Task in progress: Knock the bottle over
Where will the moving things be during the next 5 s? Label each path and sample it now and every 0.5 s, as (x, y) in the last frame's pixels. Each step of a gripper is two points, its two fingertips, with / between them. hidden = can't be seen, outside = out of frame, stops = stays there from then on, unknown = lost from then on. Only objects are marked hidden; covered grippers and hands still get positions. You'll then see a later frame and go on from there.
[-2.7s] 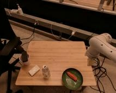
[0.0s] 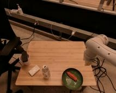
robot's right gripper: (87, 66)/(85, 58) (88, 66)/(85, 59) (83, 65)/(81, 58) (82, 64)/(81, 60) (71, 63)/(71, 62) (62, 68)/(59, 62) (61, 71)/(58, 64) (61, 72)/(57, 65) (61, 72)/(57, 65) (59, 70)/(57, 67) (56, 71)/(56, 71)

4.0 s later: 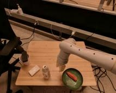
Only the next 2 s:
clear plastic bottle: (46, 73) (46, 73) (46, 73) (46, 72) (43, 71)
robot's right gripper: (61, 72)/(57, 65) (59, 70)/(57, 67) (56, 71)/(56, 71) (51, 74)/(50, 73) (45, 71)/(44, 70)

